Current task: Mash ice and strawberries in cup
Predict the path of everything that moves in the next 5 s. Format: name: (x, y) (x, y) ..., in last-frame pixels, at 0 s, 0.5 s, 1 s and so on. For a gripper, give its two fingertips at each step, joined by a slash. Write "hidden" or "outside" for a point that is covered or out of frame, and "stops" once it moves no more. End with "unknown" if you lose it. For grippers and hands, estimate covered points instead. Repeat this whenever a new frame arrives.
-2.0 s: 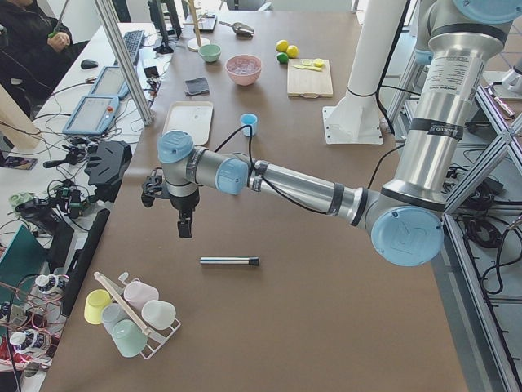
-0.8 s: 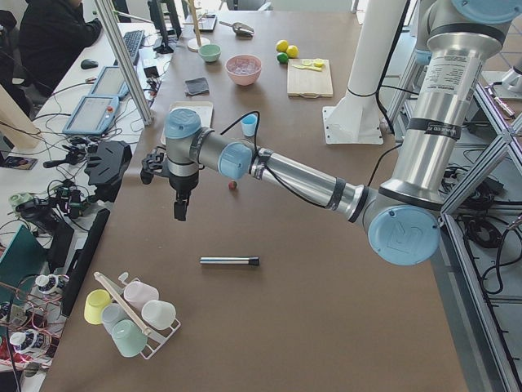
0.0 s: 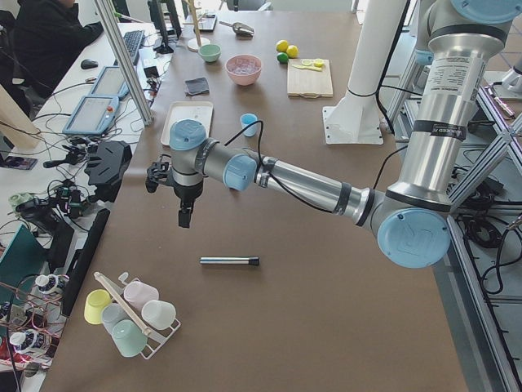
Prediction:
robot's left gripper: (186, 226)/(192, 202) (193, 224)/(198, 201) (191, 229)/(197, 205) (185, 230)/(191, 206) (183, 230)/(189, 207) (183, 226)/(189, 203) (181, 223)/(188, 200) (180, 219)/(187, 196) stops
robot's right gripper: (235, 9)/(236, 2) (230, 12)/(230, 6) (225, 40)/(225, 34) (234, 65)/(233, 56) (237, 68)/(236, 60) (238, 69)/(236, 60) (239, 71)/(236, 62) (239, 71)/(237, 64) (238, 73)/(236, 67) (238, 72)/(237, 69) (238, 66)/(237, 63)

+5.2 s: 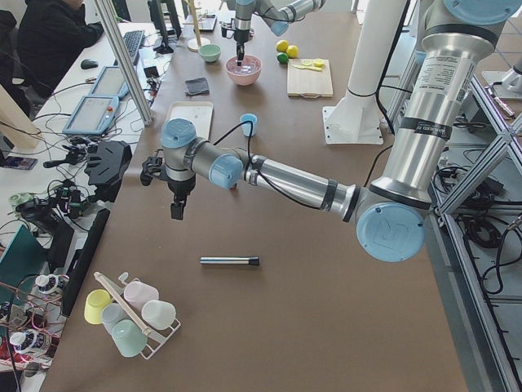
clear ice cube: (239, 65) (242, 83) (245, 102) (247, 112) (247, 114) (248, 117) hidden hidden hidden hidden hidden
robot's left gripper: (180, 218)/(187, 196) (180, 217)/(187, 195) (182, 217)/(188, 194) (183, 214)/(189, 192) (184, 209)/(190, 187) (184, 207)/(190, 185) (184, 205)/(190, 183) (186, 200)/(191, 178) stops
robot's right gripper: (237, 65)/(237, 63) (242, 82)/(242, 79) (245, 106)/(245, 103) (244, 114)/(244, 110) (245, 116)/(245, 112) (246, 117)/(245, 112) (236, 105)/(236, 94) (234, 68)/(231, 59) (246, 69)/(239, 60) (242, 67)/(235, 59) (243, 75)/(236, 66)

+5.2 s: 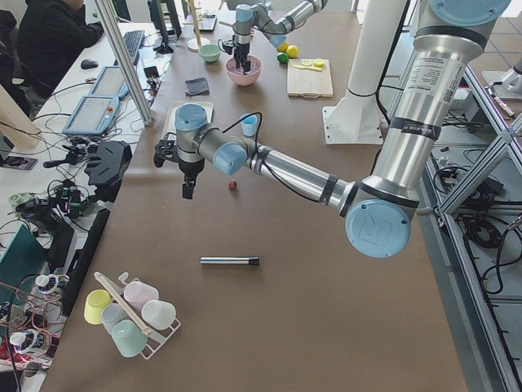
clear ice cube: (245, 71) (245, 71) (245, 71) (245, 71) (245, 71) (244, 69) (243, 67) (238, 79) (240, 97) (247, 115) hidden
robot's left gripper: (189, 198)/(195, 177) (190, 199)/(195, 178) (190, 200)/(196, 178) (190, 200)/(196, 179) (191, 202)/(197, 181) (193, 207)/(198, 185) stops
robot's right gripper: (243, 76)/(236, 67) (244, 74)/(237, 66) (245, 73)/(238, 66) (245, 73)/(239, 67) (243, 72)/(240, 68) (245, 66)/(243, 64) (242, 66)/(240, 63) (235, 78)/(234, 75) (240, 106)/(240, 103) (246, 116)/(245, 112) (248, 118)/(248, 114)

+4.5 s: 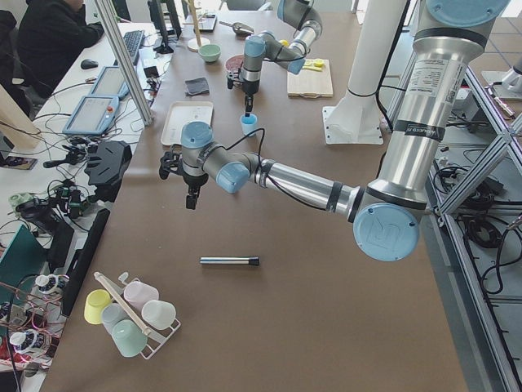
robot's right gripper: (246, 116)/(245, 112) (248, 118)/(248, 114) (245, 118)/(245, 110) (230, 88)/(232, 80) (232, 67)/(233, 59) (236, 63)/(236, 55) (236, 66)/(235, 57) (238, 69)/(237, 61) (239, 70)/(239, 63) stops

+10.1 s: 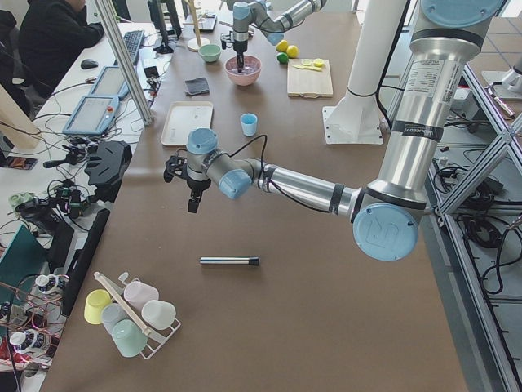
clear ice cube: (240, 72) (236, 65) (238, 73) (243, 90) (248, 106) (246, 113) hidden hidden hidden hidden hidden
robot's left gripper: (194, 211)/(201, 190) (194, 211)/(201, 190) (194, 210)/(200, 189) (193, 210)/(200, 190) (192, 212)/(199, 192) (192, 213)/(199, 192) (191, 210)/(198, 190) (191, 209)/(197, 188) (199, 194)/(203, 173) (214, 182)/(218, 164) (221, 185)/(225, 168)
robot's right gripper: (238, 71)/(238, 69) (235, 65)/(235, 63) (238, 69)/(238, 67) (247, 98)/(247, 95) (249, 110)/(249, 107) (245, 114)/(246, 111) (244, 115)/(244, 112) (242, 115)/(244, 105) (226, 85)/(229, 76) (226, 50)/(225, 42) (233, 29)/(231, 23)

